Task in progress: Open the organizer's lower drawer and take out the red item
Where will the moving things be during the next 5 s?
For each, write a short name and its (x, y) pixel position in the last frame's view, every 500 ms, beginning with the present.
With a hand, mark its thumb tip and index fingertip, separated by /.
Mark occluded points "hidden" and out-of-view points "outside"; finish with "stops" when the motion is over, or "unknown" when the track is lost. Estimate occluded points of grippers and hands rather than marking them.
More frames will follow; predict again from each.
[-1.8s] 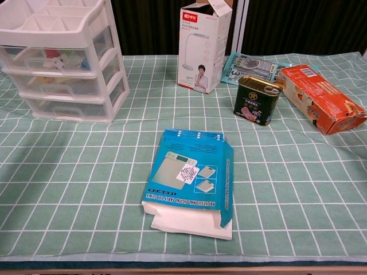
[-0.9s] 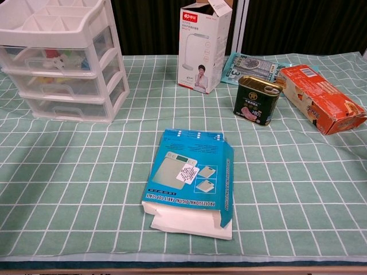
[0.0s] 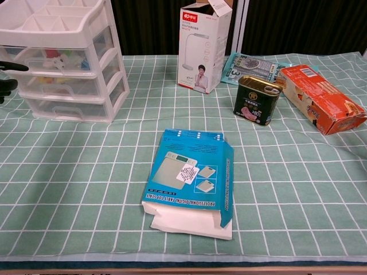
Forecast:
red plastic stamp: (53, 54) (53, 54) (53, 54) (54, 54) (53, 56) (48, 57) (45, 60) (45, 61) (45, 61) (45, 61) (40, 67)
clear plastic drawer: (57, 50) (57, 50) (57, 50) (58, 51) (58, 52) (57, 54) (55, 57) (54, 58) (54, 58) (54, 58) (50, 66)
black and gray robot hand: (28, 69)/(17, 84) (48, 71)/(37, 83) (55, 67)/(44, 78) (60, 69)/(50, 78) (64, 73)/(53, 81) (60, 77)/(47, 86) (48, 82)/(31, 95) (9, 81)/(22, 63) (8, 77)/(28, 56) (19, 76)/(38, 62) (15, 82)/(38, 72)

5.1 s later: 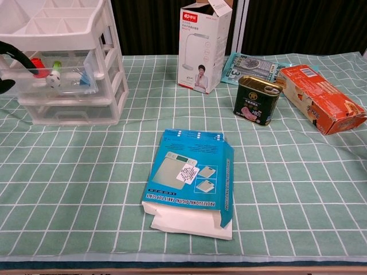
red plastic stamp: (38, 68) (33, 78) (31, 80) (30, 80) (30, 80) (30, 80) (28, 81) (26, 81) stops
clear plastic drawer: (49, 68) (46, 77) (43, 80) stops
black and gray robot hand: (14, 82)/(37, 73) (6, 95)/(33, 85) (5, 104)/(30, 72) (1, 67)/(21, 33) (0, 50)/(23, 33) (10, 65)/(32, 56) (11, 77)/(31, 67) (11, 81)/(27, 72) (11, 82)/(26, 74) (12, 83)/(26, 75) (15, 84)/(28, 77)

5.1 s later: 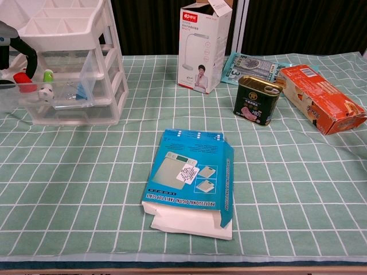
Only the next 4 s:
red plastic stamp: (25, 83) (25, 77) (23, 51) (12, 70) (9, 140) (32, 162) (53, 172) stops
black and gray robot hand: (15, 85)/(29, 78) (16, 78)/(28, 71) (13, 52)/(25, 45) (1, 69)/(15, 62) (4, 140)/(13, 131) (21, 161)/(37, 155) (21, 164)/(42, 153) (15, 148)/(48, 126) outside

